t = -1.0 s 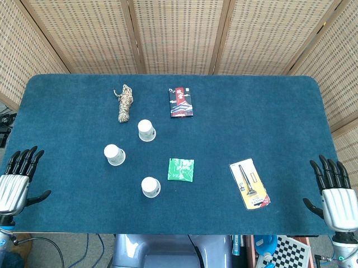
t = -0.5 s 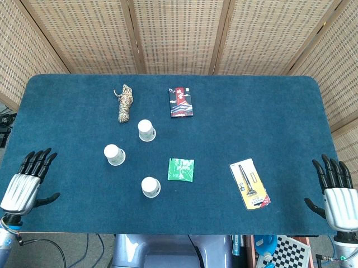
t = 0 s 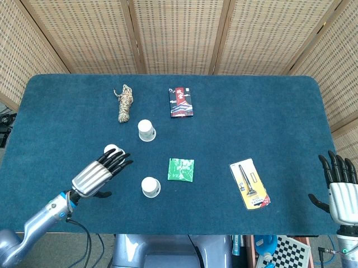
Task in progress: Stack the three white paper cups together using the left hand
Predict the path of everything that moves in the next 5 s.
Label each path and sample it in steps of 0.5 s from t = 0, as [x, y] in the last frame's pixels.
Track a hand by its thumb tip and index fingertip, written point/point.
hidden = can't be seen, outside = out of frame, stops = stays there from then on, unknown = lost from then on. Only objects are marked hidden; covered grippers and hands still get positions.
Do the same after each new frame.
white paper cup: [150, 187] [150, 187] [152, 185] [152, 182] [140, 159] [110, 149] [108, 149] [112, 152] stops
left robot hand: [111, 194]/[133, 161] [142, 194]/[171, 169] [146, 193]/[167, 172] [148, 190]/[164, 171] [135, 168]/[150, 146] [107, 159]/[116, 138] [105, 158]/[114, 138] [107, 159]/[122, 127] [123, 146]/[137, 109] [136, 142]/[148, 108] [143, 139]/[152, 114]
right robot hand: [309, 195]/[319, 155] [319, 191]/[335, 152] [323, 191]/[340, 151] [324, 191]/[341, 152] [322, 192]/[338, 152] [317, 193]/[331, 154] [317, 193]/[331, 154] [318, 193]/[332, 154] [319, 192]/[334, 153] [324, 191]/[341, 152] [329, 190]/[347, 151]

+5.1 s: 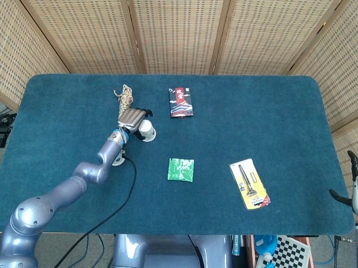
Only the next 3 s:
white paper cup: [147, 130] [147, 128] [143, 126] [126, 132] [106, 143] [108, 146] [110, 147]
left robot hand: [144, 138]/[152, 116] [146, 136]/[150, 119] [142, 134]/[147, 117] [124, 141]/[131, 122] [103, 153]/[111, 134] [105, 156]/[113, 137] [106, 157]/[116, 138]
right robot hand: [329, 190]/[348, 151] [329, 190]/[347, 151] [326, 191]/[342, 152] [322, 192]/[336, 152] stops

